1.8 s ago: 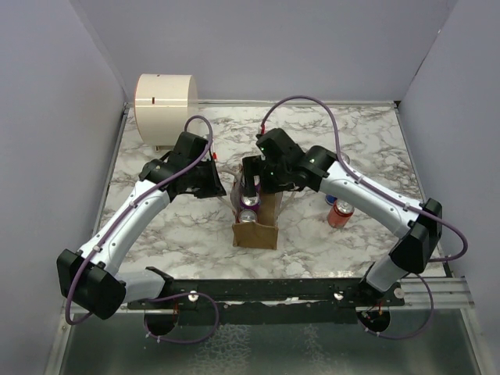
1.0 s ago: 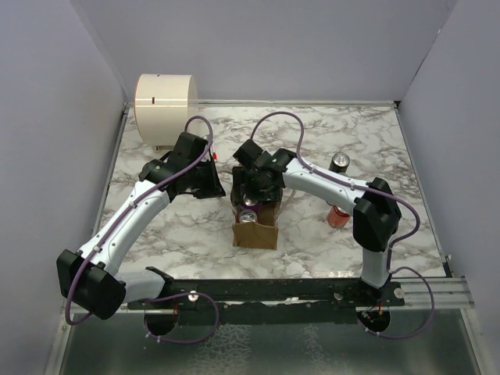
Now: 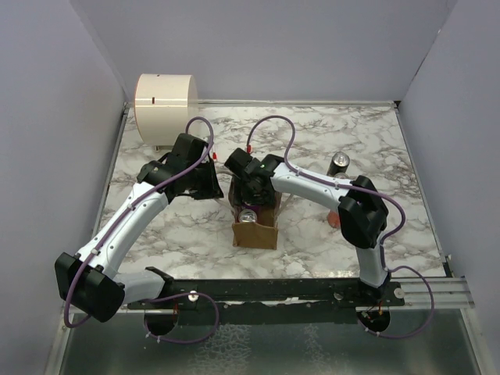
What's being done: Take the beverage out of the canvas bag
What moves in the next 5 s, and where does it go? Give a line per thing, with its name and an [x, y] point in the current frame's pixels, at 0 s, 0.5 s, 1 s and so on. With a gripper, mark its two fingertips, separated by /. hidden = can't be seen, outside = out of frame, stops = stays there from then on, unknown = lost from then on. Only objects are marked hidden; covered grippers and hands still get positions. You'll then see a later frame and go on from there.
purple soda can: [250, 204] [254, 197] [262, 173] [287, 133] hidden hidden [304, 168] stops
robot's right gripper: [241, 205]/[261, 205] [245, 194]/[266, 193] [249, 181]/[270, 177] [284, 129]/[308, 123] [285, 113]/[308, 109] [287, 153]/[307, 151] [294, 164]/[312, 163] [294, 167]/[312, 167] [295, 168]/[312, 168] [294, 168]/[314, 167] [292, 154]/[315, 153]

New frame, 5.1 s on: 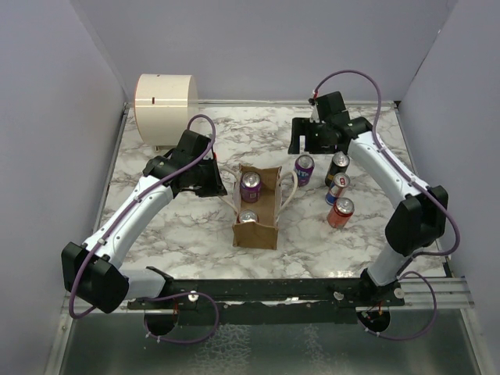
purple soda can: [250, 188] [250, 188] [250, 188] [250, 188] [250, 188] [250, 188] hidden hidden hidden hidden [256, 158]
robot's right gripper: [290, 152]/[313, 152] [276, 143]/[296, 149] [233, 159]/[254, 158] [237, 183]/[255, 182] [242, 192]/[262, 191] [240, 191]/[263, 190] [239, 185]/[262, 183] [237, 181]/[261, 176] [237, 183]/[253, 175] [242, 190]/[256, 179] [236, 174]/[251, 161]

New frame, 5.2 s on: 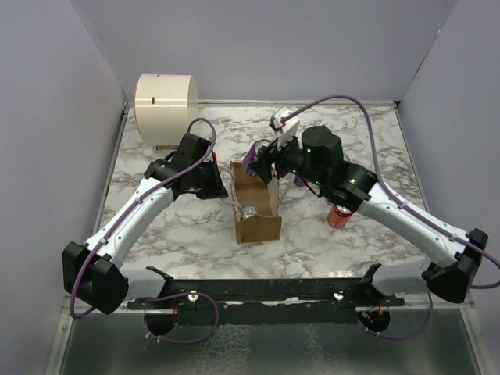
purple soda can: [256, 158] [309, 139] hidden hidden hidden hidden [301, 191] stops
robot's right gripper: [251, 162]/[267, 148] [307, 145]/[331, 138] [304, 190]/[325, 187] [295, 189]/[314, 187] [295, 187]/[313, 186] [294, 187]/[315, 185] [286, 186]/[313, 181] [293, 187]/[320, 181] [252, 143]/[277, 133] [239, 192]/[255, 186] [237, 201]/[255, 195]

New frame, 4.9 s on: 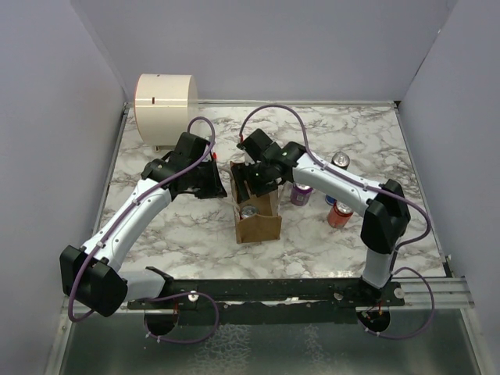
red soda can: [248, 217] [250, 218] [251, 220] [251, 217] [255, 201] [266, 177] [288, 189] [308, 208] [316, 219] [311, 216] [309, 217]
robot's right gripper: [239, 201]/[256, 196] [238, 211]/[259, 202] [242, 224]/[262, 216] [243, 223]/[261, 215] [241, 196]/[260, 189] [256, 175]/[276, 167] [310, 153]/[335, 147] [313, 209]/[335, 209] [303, 217]/[323, 218] [301, 211]/[321, 213] [299, 210]/[319, 211]

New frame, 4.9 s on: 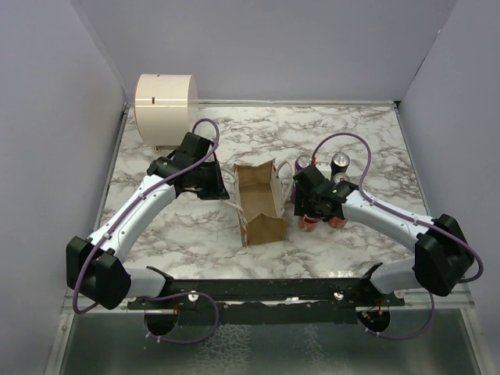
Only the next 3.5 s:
robot's left gripper: [227, 197]/[229, 196] [228, 196]/[229, 196] [228, 195]/[230, 195] [222, 189]/[235, 187] [209, 171]/[237, 167] [160, 124]/[194, 115] [118, 119]/[153, 104] [125, 121]/[160, 107]
robot's right gripper: [300, 211]/[319, 212] [296, 211]/[321, 212] [292, 202]/[321, 202] [299, 185]/[329, 184] [322, 151]/[355, 152] [374, 125]/[404, 128] [380, 129]/[407, 137] [376, 127]/[405, 136]

